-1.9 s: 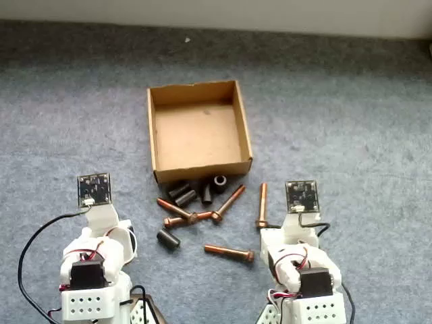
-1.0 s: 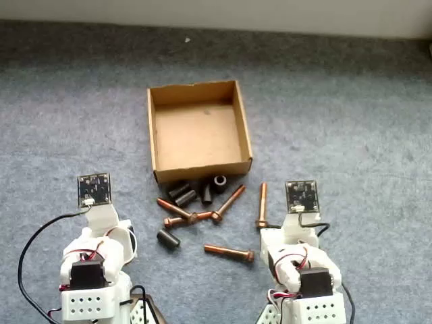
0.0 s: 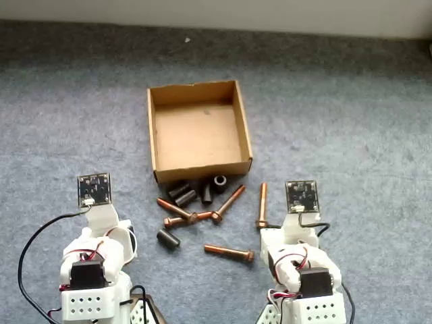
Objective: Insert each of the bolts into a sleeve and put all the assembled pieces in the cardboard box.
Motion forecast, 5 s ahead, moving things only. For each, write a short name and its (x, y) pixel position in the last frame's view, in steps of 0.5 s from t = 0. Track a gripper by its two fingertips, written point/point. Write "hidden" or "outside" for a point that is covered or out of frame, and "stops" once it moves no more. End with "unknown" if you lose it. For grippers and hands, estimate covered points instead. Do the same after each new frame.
copper bolt: (228, 204) (228, 204) (228, 204) hidden hidden (228, 204) (232, 205) (236, 207) (239, 210) stops
left gripper: (108, 238)/(116, 237) (108, 238)/(116, 237) (108, 238)/(116, 237) (108, 238)/(116, 237) (108, 238)/(116, 237) (108, 238)/(116, 237) (108, 238)/(116, 237) (108, 237)/(116, 236) (107, 235)/(116, 234) (116, 228)/(124, 231) (138, 214)/(144, 227)
right gripper: (283, 244)/(291, 244) (276, 234)/(284, 232) (257, 197)/(266, 193) (230, 197)/(245, 190) (206, 196)/(226, 186) (197, 196)/(220, 186) (200, 198)/(218, 191) (225, 198)/(239, 193) (261, 197)/(275, 194) (287, 199)/(301, 197) (298, 204)/(313, 204)

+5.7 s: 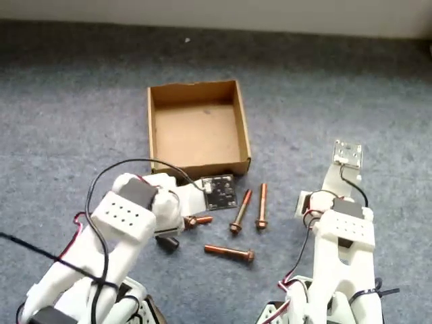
copper bolt: (178, 213) hidden hidden hidden hidden hidden (152, 140) (161, 142) (190, 159) stops
black sleeve: hidden hidden hidden hidden hidden hidden (218, 179) (192, 189) hidden (183, 186) (186, 185)
left gripper: (169, 194)/(172, 222) (178, 198)/(178, 223) (185, 202)/(185, 222) (185, 202)/(190, 212) (180, 180)/(191, 190) (167, 149)/(185, 159) (149, 127)/(174, 133) (152, 130)/(179, 135) (180, 145)/(206, 156) stops
right gripper: (313, 211)/(328, 214) (313, 211)/(328, 214) (313, 211)/(328, 214) (313, 211)/(328, 213) (304, 205)/(319, 206) (255, 186)/(273, 182) (208, 181)/(226, 172) (182, 194)/(198, 179) (181, 196)/(197, 178) (179, 196)/(194, 178) (181, 194)/(197, 176)

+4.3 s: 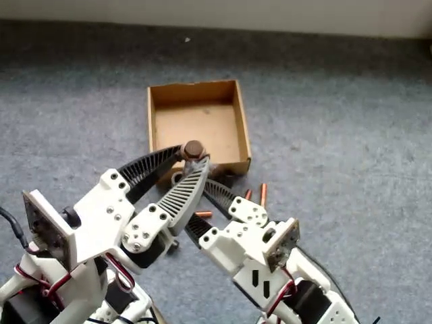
copper bolt: (192, 159) (191, 159) (193, 159) (195, 173) (213, 179) (243, 180) (240, 140) (224, 120) (232, 141) hidden hidden
black sleeve: (184, 186) (183, 186) (191, 182) (194, 182) (213, 180) (243, 182) (239, 140) (223, 117) hidden hidden hidden
black sleeve: (226, 184) (226, 184) (226, 184) (226, 184) (226, 184) (226, 184) (226, 184) (226, 184) (220, 204) (224, 205) (223, 206)
left gripper: (183, 145)/(209, 156) (182, 145)/(207, 156) (184, 144)/(209, 155) (164, 145)/(201, 165) (135, 153)/(180, 176) (98, 171)/(123, 175) (95, 203)/(108, 204) (97, 211)/(107, 211) stops
right gripper: (179, 196)/(194, 178) (178, 196)/(194, 178) (184, 191)/(201, 171) (186, 192)/(204, 169) (202, 184)/(220, 169) (234, 181)/(251, 175) (230, 142)/(247, 137) (214, 119)/(231, 116) (223, 138)/(245, 134) (219, 180)/(243, 174) (214, 198)/(239, 196)

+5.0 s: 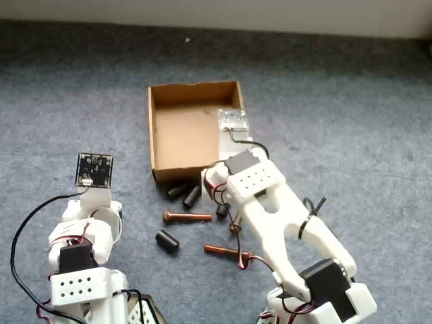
copper bolt: (241, 211) (249, 216) stops
left gripper: (97, 211)/(107, 211) (97, 211)/(107, 211) (97, 211)/(107, 211) (97, 211)/(107, 211) (118, 200)/(128, 205) (170, 210)/(178, 227) (221, 230)/(227, 255) (238, 238)/(243, 262) (243, 249)/(245, 261) (235, 240)/(238, 252) (185, 183)/(198, 192)
right gripper: (214, 198)/(239, 196) (215, 207)/(233, 206) (217, 202)/(232, 201) (250, 191)/(265, 193) (302, 195)/(316, 202) (341, 205)/(350, 217) (358, 214)/(364, 227) (360, 215)/(367, 229) (360, 215)/(367, 229) (360, 215)/(367, 229) (325, 195)/(337, 205)

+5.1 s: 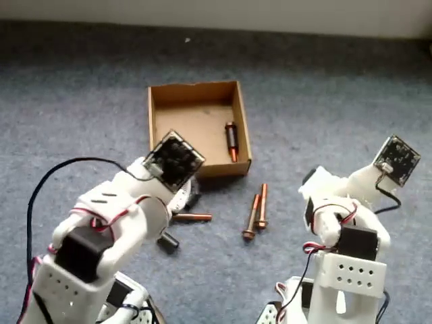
copper bolt: hidden (151, 173) (151, 163) (162, 166) (173, 169) (180, 174) (189, 178) (207, 183) (226, 187) (235, 174) (227, 141)
black sleeve: hidden (271, 178) (213, 199) (203, 201) (194, 203) (191, 202) (194, 200) (210, 196) (226, 191) (234, 175) (226, 141)
left gripper: (175, 172)/(190, 180) (144, 167)/(163, 172) (140, 156)/(160, 160) (152, 159)/(172, 163) (164, 161)/(183, 165) (170, 165)/(190, 169) (169, 169)/(188, 173) (137, 172)/(157, 174) (106, 174)/(126, 175) (95, 195)/(111, 195) (97, 215)/(108, 215)
right gripper: (318, 191)/(331, 200) (260, 174)/(280, 176) (203, 199)/(220, 189) (193, 203)/(209, 190) (183, 206)/(197, 191) (182, 207)/(196, 188) (185, 204)/(200, 185) (200, 196)/(217, 182) (215, 188)/(234, 179) (222, 171)/(242, 165) (214, 140)/(234, 135)

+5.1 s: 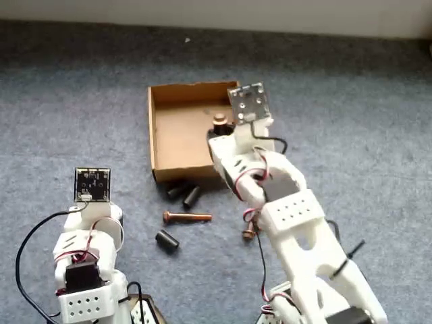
copper bolt: (222, 132) (216, 139) (203, 149) (180, 159) (175, 161) (175, 161) (175, 161) (175, 161) hidden hidden hidden
black sleeve: (221, 132) (215, 136) (202, 147) (178, 157) (173, 159) (173, 159) (173, 159) (173, 159) hidden hidden hidden
left gripper: (97, 215)/(108, 215) (98, 215)/(109, 216) (99, 215)/(109, 216) (99, 215)/(109, 216) (99, 215)/(109, 216) (99, 215)/(109, 216) (99, 215)/(109, 216) (99, 215)/(109, 216) (118, 204)/(131, 210) (142, 190)/(158, 203) (161, 179)/(180, 197)
right gripper: (210, 131)/(229, 126) (208, 136)/(227, 132) (201, 154)/(222, 150) (185, 176)/(210, 173) (182, 187)/(205, 185) (182, 196)/(203, 194) (208, 197)/(223, 197) (262, 192)/(277, 194) (287, 197)/(301, 203) (305, 206)/(317, 214) (319, 213)/(330, 223)

